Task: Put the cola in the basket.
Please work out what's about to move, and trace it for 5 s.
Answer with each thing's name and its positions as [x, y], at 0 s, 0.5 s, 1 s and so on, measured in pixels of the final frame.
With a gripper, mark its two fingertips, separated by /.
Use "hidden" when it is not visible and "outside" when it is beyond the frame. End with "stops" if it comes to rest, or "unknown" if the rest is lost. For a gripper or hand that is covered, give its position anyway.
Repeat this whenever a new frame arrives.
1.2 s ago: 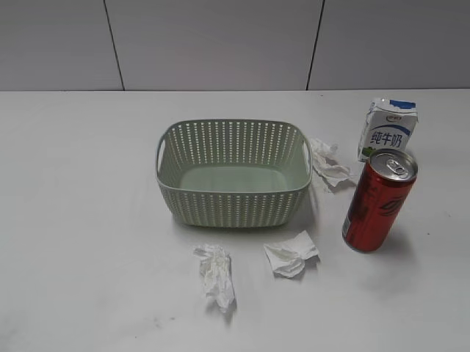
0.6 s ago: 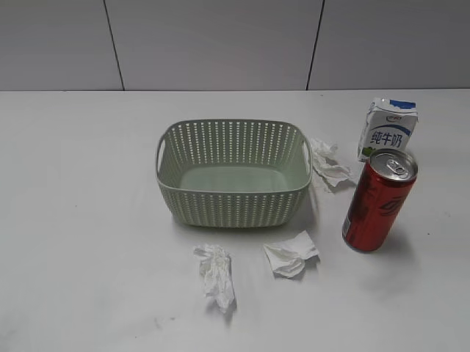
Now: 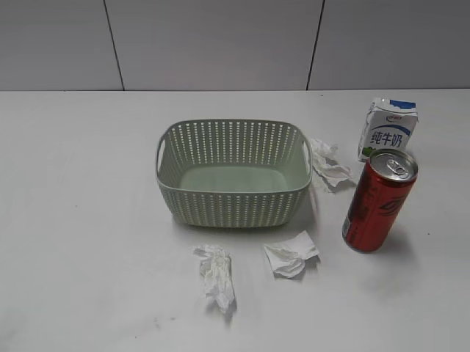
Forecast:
red cola can: [379, 201] [379, 201] [379, 201] [379, 201] [379, 201] [381, 202] [380, 175] [345, 96] [286, 130] [243, 155] [242, 155]
robot's right gripper: outside outside outside [413, 157]/[457, 145] [370, 178]/[409, 167] [364, 195]/[398, 185] [372, 179]/[407, 169] [321, 54]/[358, 44] [232, 104]/[263, 89] [225, 144]/[252, 130] [219, 140]/[255, 123]

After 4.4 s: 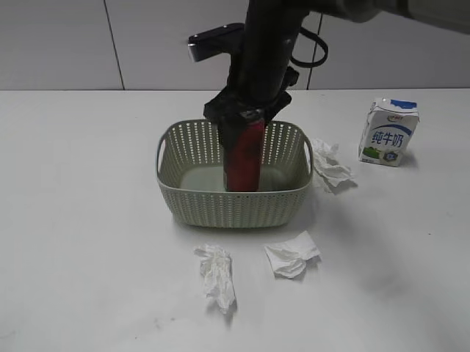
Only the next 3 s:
robot's right gripper: [228, 146]/[255, 131] [222, 149]/[253, 133] [259, 67]/[300, 53] [430, 38]/outside outside outside outside

